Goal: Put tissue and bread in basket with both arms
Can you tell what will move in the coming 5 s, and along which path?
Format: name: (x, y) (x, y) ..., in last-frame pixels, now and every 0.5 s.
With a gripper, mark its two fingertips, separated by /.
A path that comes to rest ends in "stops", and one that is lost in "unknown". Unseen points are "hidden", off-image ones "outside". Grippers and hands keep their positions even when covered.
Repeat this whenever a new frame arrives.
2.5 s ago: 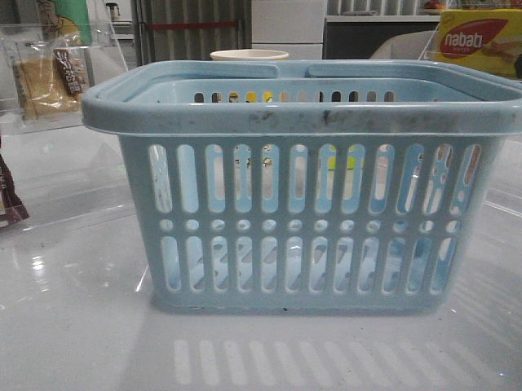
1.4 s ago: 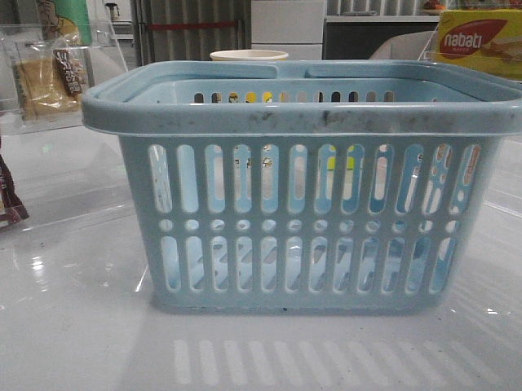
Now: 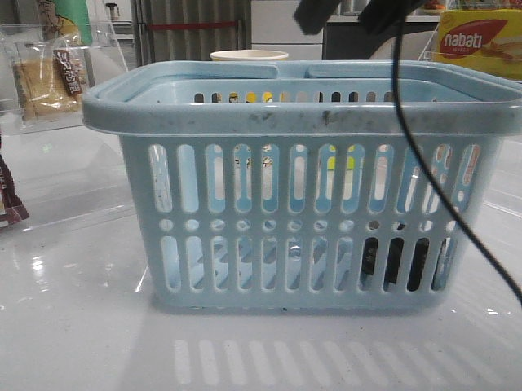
bread in clear wrapper: (50, 83) (50, 83) (50, 83) (50, 83) (50, 83) (48, 73) (45, 57) (42, 41) (90, 19) (191, 22) (265, 99)
left gripper: outside outside outside (24, 30)/(31, 20) (41, 52)/(45, 36) (42, 53)/(46, 37) (29, 35)/(35, 23) (17, 18)/(24, 10) outside outside (237, 31)/(261, 21)

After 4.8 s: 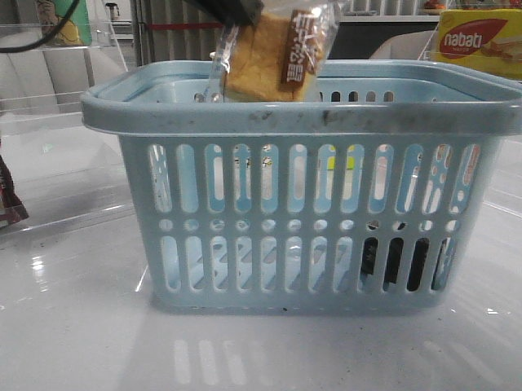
bread in clear wrapper: (273, 55) (251, 172) (246, 194) stops
left gripper: (247, 24)/(260, 15) (220, 41)/(262, 33) outside outside outside outside outside outside outside outside outside

